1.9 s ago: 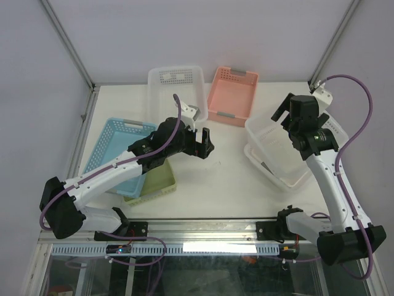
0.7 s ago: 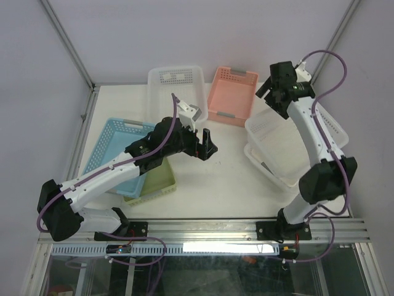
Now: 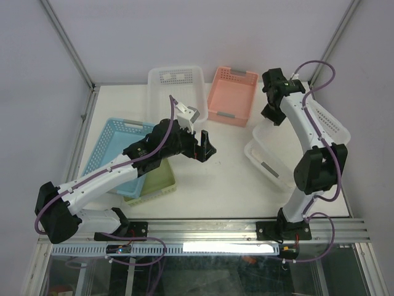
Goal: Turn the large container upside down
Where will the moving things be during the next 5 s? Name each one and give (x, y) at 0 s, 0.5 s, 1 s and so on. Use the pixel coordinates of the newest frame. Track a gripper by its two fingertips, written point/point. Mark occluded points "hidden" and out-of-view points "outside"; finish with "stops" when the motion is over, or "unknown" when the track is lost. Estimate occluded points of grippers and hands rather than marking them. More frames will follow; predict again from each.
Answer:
large translucent perforated basket: (300, 142) (287, 128) (267, 114) (247, 106) (232, 120) (209, 137) (201, 159) (197, 167) (199, 180) (199, 184) (199, 184)
blue basket: (119, 157) (120, 157) (119, 157) (108, 159) (92, 158) stops
green basket: (145, 169) (145, 169) (141, 169) (130, 170) (121, 168) stops
robot's left gripper: (197, 141)/(216, 150) (198, 143)/(217, 150) (194, 156)/(213, 160) (164, 153)/(183, 150) (146, 144)/(165, 138) (139, 110)/(159, 102) (131, 106)/(152, 97) (135, 109)/(155, 101) (140, 111)/(160, 104) (172, 122)/(192, 121) (194, 137)/(213, 140)
robot's right gripper: (271, 120)/(277, 124) (277, 117)/(279, 118) (262, 95)/(264, 96) (252, 102)/(254, 102) (237, 112)/(238, 112) (216, 125)/(216, 126) (204, 140)/(204, 142) (204, 139)/(208, 148) (226, 141)/(243, 150) (279, 132)/(294, 145) (271, 135)/(278, 141)

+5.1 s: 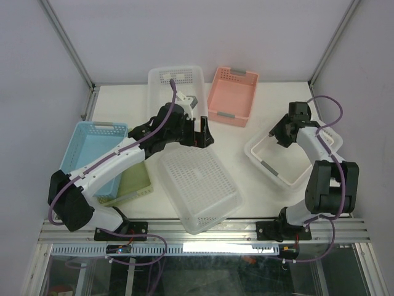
translucent white basket: (177, 99) (177, 99) (177, 99) (177, 99) (164, 98) (148, 98) (129, 99) (124, 99) stops
pink basket: (232, 96) (232, 96) (232, 96) (232, 96) (224, 98) (208, 107) (193, 107) (186, 108) (180, 108) stops
robot's left gripper: (194, 137)/(213, 140) (199, 134)/(218, 137) (222, 110)/(241, 114) (221, 101)/(238, 104) (204, 108)/(221, 110) (186, 108)/(204, 108) (165, 110)/(183, 107) (157, 110)/(175, 106) (152, 113)/(170, 109) (153, 109)/(171, 105) (159, 100)/(177, 96)
robot's right gripper: (271, 135)/(278, 141) (270, 131)/(277, 137) (268, 127)/(277, 135) (270, 124)/(282, 134) (272, 123)/(285, 134) (273, 123)/(286, 134) (274, 123)/(288, 135) (276, 127)/(291, 139) (267, 129)/(280, 141) (265, 131)/(276, 141) (270, 135)/(272, 137)

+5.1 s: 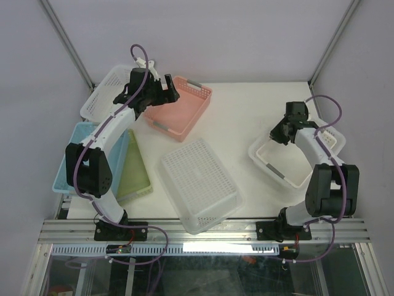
white basket with grey handles: (297, 154) (294, 131) (275, 85) (235, 72) (224, 79) (230, 96) (232, 101) (235, 103) (236, 109) (237, 113) (237, 115)
robot's left gripper: (159, 99)/(178, 95) (162, 99)/(180, 95) (163, 97)/(181, 94) (161, 98)/(180, 94) (161, 98)/(179, 94) (161, 98)/(179, 94) (161, 98)/(179, 94) (161, 98)/(180, 94) (163, 100)/(181, 96) (170, 102)/(188, 99) (170, 102)/(189, 100)
robot's right gripper: (272, 136)/(272, 137) (281, 120)/(281, 120) (277, 77)/(277, 77) (238, 63)/(238, 64) (232, 65)/(232, 65) (230, 80)/(230, 80) (240, 92)/(240, 92) (253, 97)/(254, 102) (258, 107)/(264, 117) (274, 103)/(290, 115) (268, 125)/(274, 129)

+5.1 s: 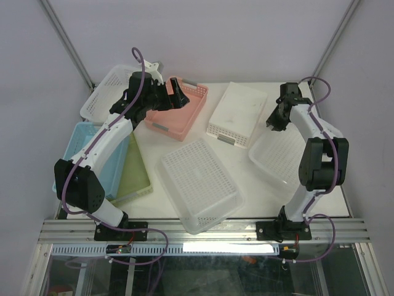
white basket with grey handles: (237, 115) (237, 115) (233, 112) (228, 110) (226, 109) stops
large translucent perforated basket: (295, 152) (280, 133) (266, 123) (263, 127) (262, 135) (262, 144) (262, 151) (262, 151) (265, 148) (269, 143) (280, 125)
robot's left gripper: (170, 102)/(189, 100) (169, 103)/(188, 101) (169, 103)/(188, 101) (170, 103)/(188, 101) (170, 103)/(189, 101) (174, 103)/(192, 101) (179, 104)/(197, 103) (179, 105)/(198, 104) (175, 104)/(195, 102) (175, 105)/(194, 104) (172, 108)/(192, 107)
robot's right gripper: (269, 126)/(272, 128) (269, 109)/(270, 110) (276, 110)/(275, 112) (285, 110)/(284, 111) (292, 124)/(291, 125) (296, 126)/(289, 139) (300, 146)/(303, 165) (285, 124)/(298, 139) (222, 150)/(240, 152) (240, 154)/(257, 162) (267, 127)/(282, 138)

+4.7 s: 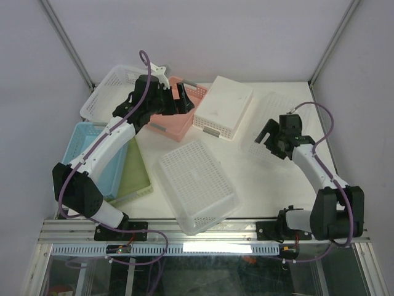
large translucent perforated basket: (197, 186) (197, 186) (197, 186) (197, 186) (197, 186) (213, 178) (227, 173) (246, 178) (272, 175) (275, 176) (277, 176)
large translucent perforated basket: (278, 131) (281, 122) (285, 113) (287, 110) (288, 110) (288, 110) (288, 110) (288, 110) (290, 104) stops
robot's left gripper: (174, 107)/(194, 105) (173, 108)/(192, 108) (176, 114)/(195, 114) (175, 115)/(194, 115) (164, 120)/(185, 120) (164, 122)/(185, 122) (178, 140)/(197, 140) (206, 153)/(223, 153) (241, 154)/(257, 156) (245, 161)/(260, 162) (246, 163)/(261, 165)
robot's right gripper: (256, 140)/(272, 151) (265, 132)/(280, 143) (281, 132)/(295, 145) (262, 123)/(276, 133) (204, 159)/(219, 154) (224, 160)/(243, 158) (242, 144)/(263, 145) (243, 143)/(264, 144) (254, 137)/(276, 141) (257, 135)/(279, 141) (297, 124)/(314, 139)

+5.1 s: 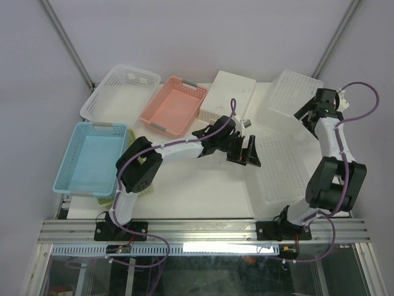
large translucent perforated basket: (277, 176) (277, 176) (284, 174) (293, 171) (294, 171) (299, 167) stops
pink basket: (174, 107) (174, 107) (174, 107) (174, 107) (174, 109) (174, 109) (174, 109) (176, 112) (180, 121) stops
robot's left gripper: (246, 164)/(261, 165) (247, 164)/(261, 165) (258, 160)/(272, 162) (270, 153)/(282, 154) (216, 127)/(231, 127) (196, 122)/(214, 121) (178, 117)/(197, 117) (194, 138)/(213, 139) (198, 134)/(214, 135) (198, 132)/(207, 132) (199, 133)/(200, 133)
robot's right gripper: (301, 119)/(317, 134) (291, 105)/(306, 117) (294, 101)/(310, 113) (306, 95)/(324, 110) (253, 133)/(270, 140) (249, 161)/(269, 167) (257, 160)/(277, 168) (255, 156)/(276, 164) (247, 147)/(266, 155) (243, 141)/(262, 149) (249, 138)/(268, 146)

